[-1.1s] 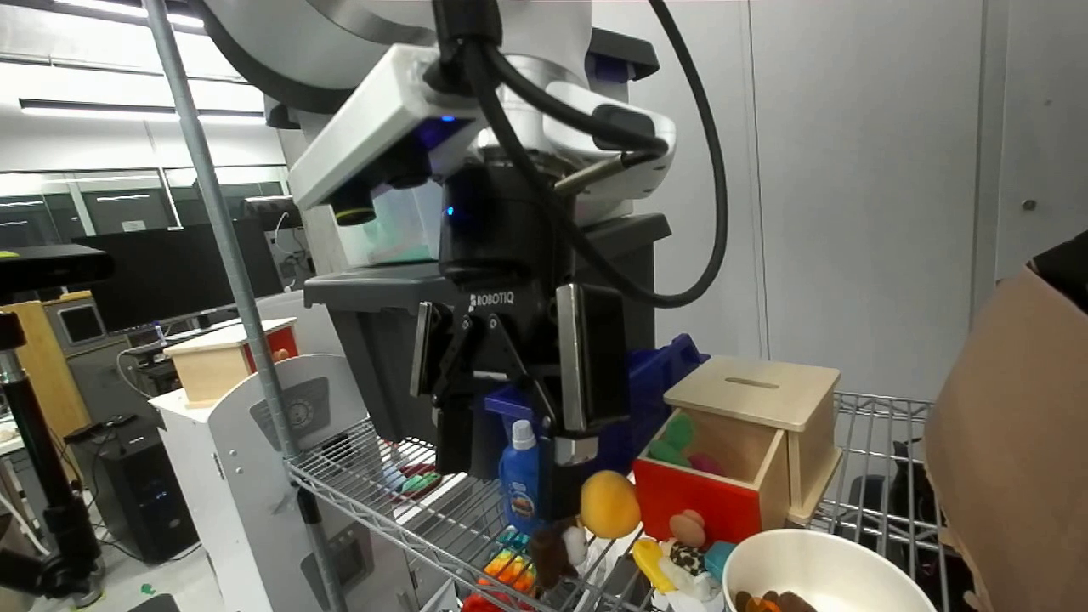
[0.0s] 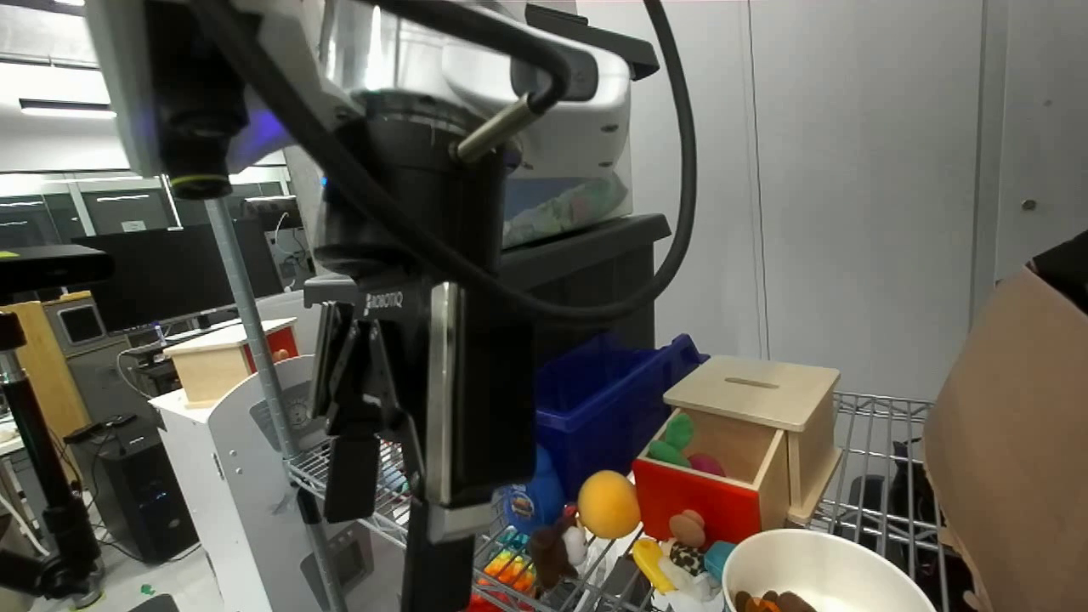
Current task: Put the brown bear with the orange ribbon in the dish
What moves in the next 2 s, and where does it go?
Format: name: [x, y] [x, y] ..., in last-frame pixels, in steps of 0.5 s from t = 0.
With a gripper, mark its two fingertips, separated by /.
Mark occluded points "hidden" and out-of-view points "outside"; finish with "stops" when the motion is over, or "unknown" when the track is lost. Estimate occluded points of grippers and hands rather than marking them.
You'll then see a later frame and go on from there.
gripper: [432, 610]/[353, 522] outside/[321, 540] outside/[314, 536] outside/[316, 531] outside/[316, 531]

